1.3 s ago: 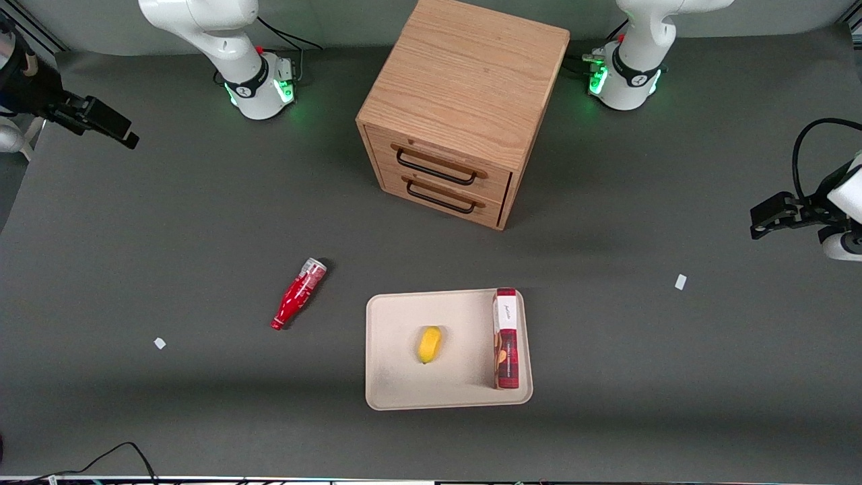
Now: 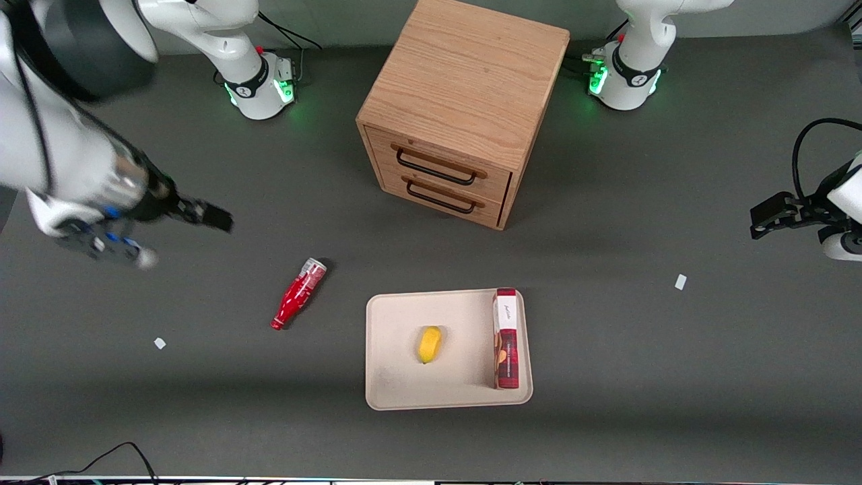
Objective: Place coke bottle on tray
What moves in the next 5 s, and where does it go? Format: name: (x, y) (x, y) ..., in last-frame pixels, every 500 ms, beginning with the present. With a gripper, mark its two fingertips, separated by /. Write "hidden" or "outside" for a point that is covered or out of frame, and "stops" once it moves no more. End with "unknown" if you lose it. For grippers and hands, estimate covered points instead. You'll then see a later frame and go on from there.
red coke bottle: (299, 292) (299, 292) (299, 292) (300, 294) (288, 296) (295, 306) (314, 320) (345, 331) (376, 343) (390, 346) (404, 350)
gripper: (186, 215)/(231, 227) (267, 278)/(299, 299) (288, 282)/(317, 302) (296, 282)/(317, 296) (291, 287)/(308, 297) (253, 289)/(277, 293) (310, 312)/(334, 313) (370, 330)/(390, 333) (379, 336)/(397, 340) (375, 336)/(402, 342) (370, 335)/(402, 343)

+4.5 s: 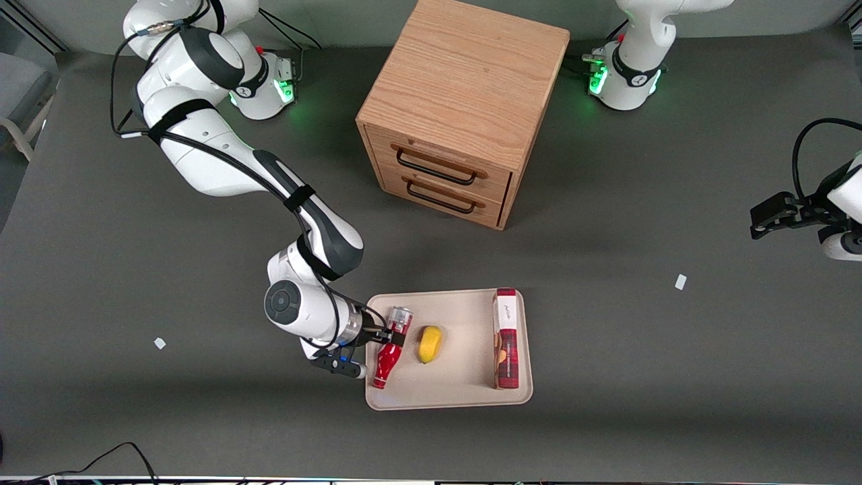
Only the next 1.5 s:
red coke bottle: (391, 346) (404, 350) stops
gripper: (374, 336)/(402, 342) (370, 335)/(402, 343) (348, 332)/(384, 338) (226, 258)/(275, 270)

